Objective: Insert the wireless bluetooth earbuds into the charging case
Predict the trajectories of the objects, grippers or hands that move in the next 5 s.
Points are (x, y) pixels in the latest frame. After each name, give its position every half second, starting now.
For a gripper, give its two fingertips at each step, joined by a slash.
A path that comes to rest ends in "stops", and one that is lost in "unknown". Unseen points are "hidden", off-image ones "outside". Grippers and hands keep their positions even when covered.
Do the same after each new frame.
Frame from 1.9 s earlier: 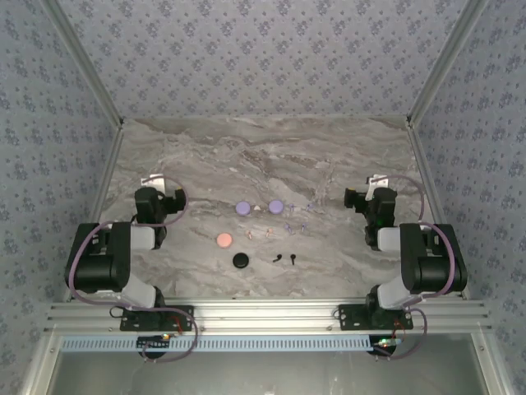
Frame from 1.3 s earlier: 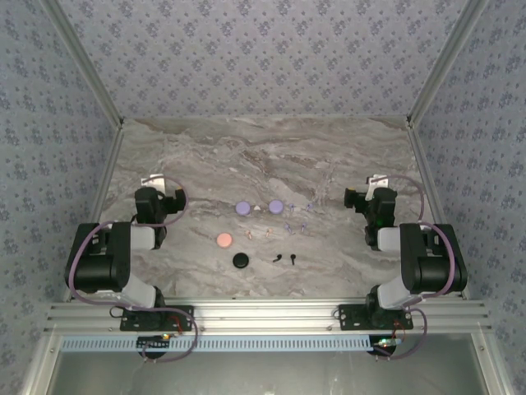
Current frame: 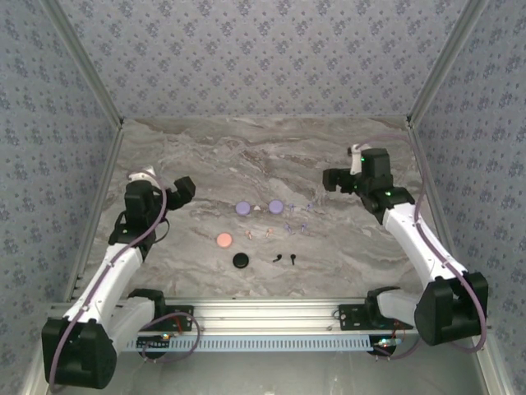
purple round charging case: (276, 207) (276, 207) (276, 207) (276, 207) (277, 204) (282, 194) (286, 183) (289, 177) stops
robot's left gripper: (164, 191)/(188, 180) (193, 200)/(213, 186) (195, 199)/(214, 185) (194, 197)/(214, 183) (195, 197)/(214, 182) (195, 195)/(215, 181) (214, 180)/(231, 173) (250, 174)/(262, 175) (275, 177)/(284, 179) (284, 178)/(288, 180) (286, 180)/(288, 181)
robot's right gripper: (329, 174)/(358, 173) (287, 195)/(310, 184) (270, 207)/(287, 192) (270, 213)/(284, 198) (272, 215)/(283, 203) (276, 208)/(285, 198) (282, 186)/(291, 175) (285, 182)/(294, 168) (283, 183)/(291, 168) (282, 184)/(290, 169) (282, 190)/(294, 168)

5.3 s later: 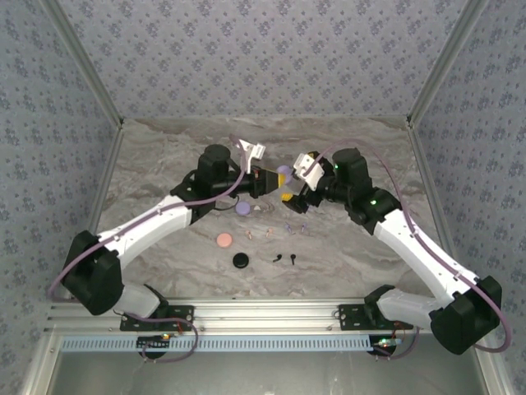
purple round charging case: (284, 174) (274, 171) (276, 173) (278, 175) (279, 178) (275, 185) (274, 190) (274, 195) stops
robot's left gripper: (281, 177)/(284, 178) (271, 174)/(273, 177) (277, 179)/(279, 182) (276, 178)/(278, 181) (278, 182)/(280, 186) (273, 191)/(274, 196) (270, 196)/(271, 201) (272, 200)/(273, 205) stops
robot's right gripper: (283, 193)/(300, 164) (292, 187)/(309, 165) (283, 180)/(299, 160) (282, 175)/(297, 156) (286, 166)/(303, 148) (309, 168)/(328, 159) (308, 194)/(329, 195) (306, 199)/(320, 200) (303, 204)/(315, 204) stops

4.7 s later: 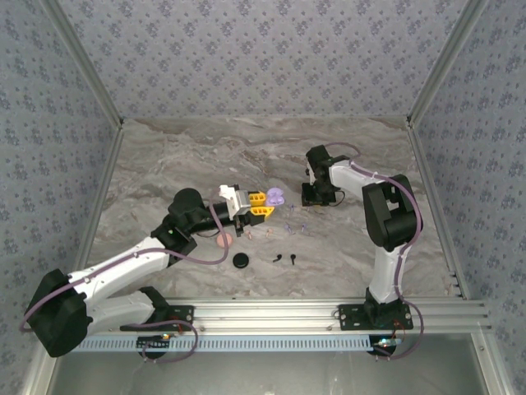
purple round charging case: (275, 197) (275, 197) (276, 194) (281, 192) (287, 186) (290, 184) (291, 183) (291, 182) (286, 181) (277, 182) (268, 183)
purple earbud: (309, 207) (309, 207) hidden hidden hidden hidden hidden hidden hidden hidden (268, 187)
robot's left gripper: (272, 202)/(273, 207) (272, 202)/(273, 207) (272, 201)/(273, 206) (278, 197)/(279, 202) (285, 192)/(286, 196) (287, 189)/(289, 193) (289, 189)/(291, 193) (289, 187)/(291, 192) (289, 186)/(291, 191) (280, 186)/(283, 190) (266, 189)/(268, 193)
robot's right gripper: (307, 205)/(314, 205) (307, 205)/(313, 205) (310, 191)/(316, 191) (319, 167)/(325, 167) (304, 172)/(309, 170) (297, 176)/(302, 174) (296, 178)/(302, 175) (293, 179)/(299, 177) (292, 177)/(304, 172) (317, 172)/(332, 172) (303, 201)/(317, 202)

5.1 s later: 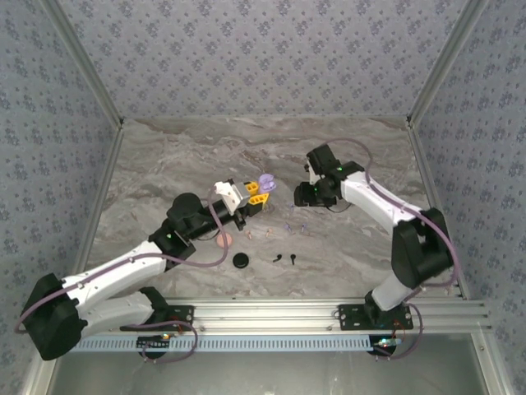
purple round charging case: (266, 183) (265, 185) (264, 185) (264, 185) (262, 187) (265, 186) (274, 190) (277, 189) stops
purple earbud: (268, 187) (266, 189) (265, 189) (265, 190) (264, 191) (267, 191) (275, 194) (279, 193) (279, 192) hidden hidden
robot's left gripper: (264, 189)/(267, 193) (262, 191)/(265, 195) (262, 191)/(264, 196) (262, 191)/(264, 196) (260, 192)/(263, 197) (263, 192)/(266, 196) (272, 196)/(275, 200) (276, 195)/(278, 199) stops
robot's right gripper: (300, 201)/(314, 202) (287, 200)/(299, 198) (287, 206)/(297, 204) (289, 206)/(295, 205) (289, 200)/(294, 199) (296, 179)/(301, 178) (300, 172)/(304, 169) (286, 179)/(290, 176) (281, 182)/(285, 178) (278, 185)/(282, 181) (276, 187)/(281, 182)

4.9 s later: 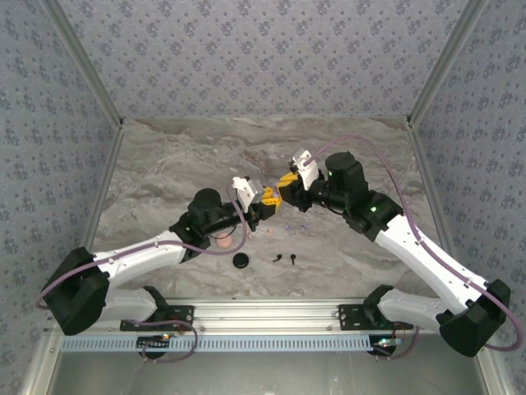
purple round charging case: (279, 189) (280, 188) (283, 182) (288, 173) (291, 171) (292, 171) (292, 175) (286, 174) (268, 166) hidden hidden
purple earbud: hidden (281, 191) (284, 185) (289, 176) (292, 174) hidden hidden hidden hidden hidden hidden
purple earbud: hidden (279, 188) (282, 183) (287, 175) (289, 173) hidden hidden hidden hidden hidden hidden
robot's left gripper: (279, 195)/(281, 198) (279, 194)/(282, 198) (280, 188)/(282, 192) (288, 178)/(290, 182) (290, 177)/(292, 182) (292, 177)/(294, 182) (293, 179)/(295, 183) (290, 175)/(292, 179) (261, 167)/(264, 168) (271, 172)/(274, 171) (270, 181)/(275, 179)
robot's right gripper: (277, 186)/(281, 181) (274, 186)/(282, 178) (293, 170)/(305, 161) (300, 174)/(318, 164) (296, 172)/(314, 163) (285, 174)/(297, 165) (289, 177)/(299, 167) (299, 169)/(317, 161) (316, 177)/(339, 179) (317, 182)/(340, 188) (319, 187)/(343, 193)

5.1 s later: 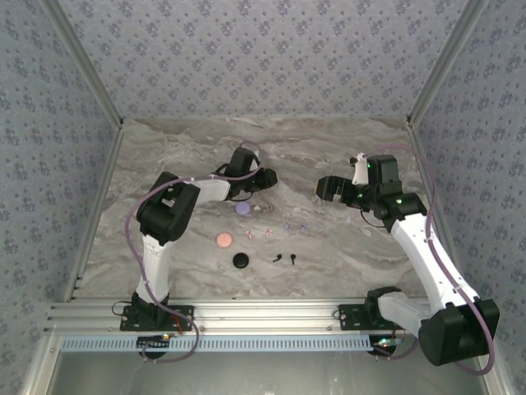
purple round charging case: (242, 208) (242, 208) (242, 208) (242, 208) hidden hidden hidden hidden hidden (279, 193) (282, 197)
robot's left gripper: (269, 181)/(276, 179) (253, 179)/(264, 175) (213, 170)/(232, 165) (165, 190)/(191, 180) (151, 198)/(179, 187) (152, 199)/(180, 188) (153, 200)/(181, 189) (158, 199)/(185, 189) (192, 183)/(216, 181) (229, 172)/(244, 176) (261, 183)/(272, 194)
robot's right gripper: (319, 187)/(344, 193) (314, 192)/(339, 196) (280, 207)/(308, 202) (254, 213)/(280, 203) (242, 215)/(266, 203) (237, 212)/(256, 203) (235, 212)/(250, 204) (240, 212)/(251, 206) (260, 191)/(270, 182) (278, 198)/(285, 184) (280, 203)/(285, 188)

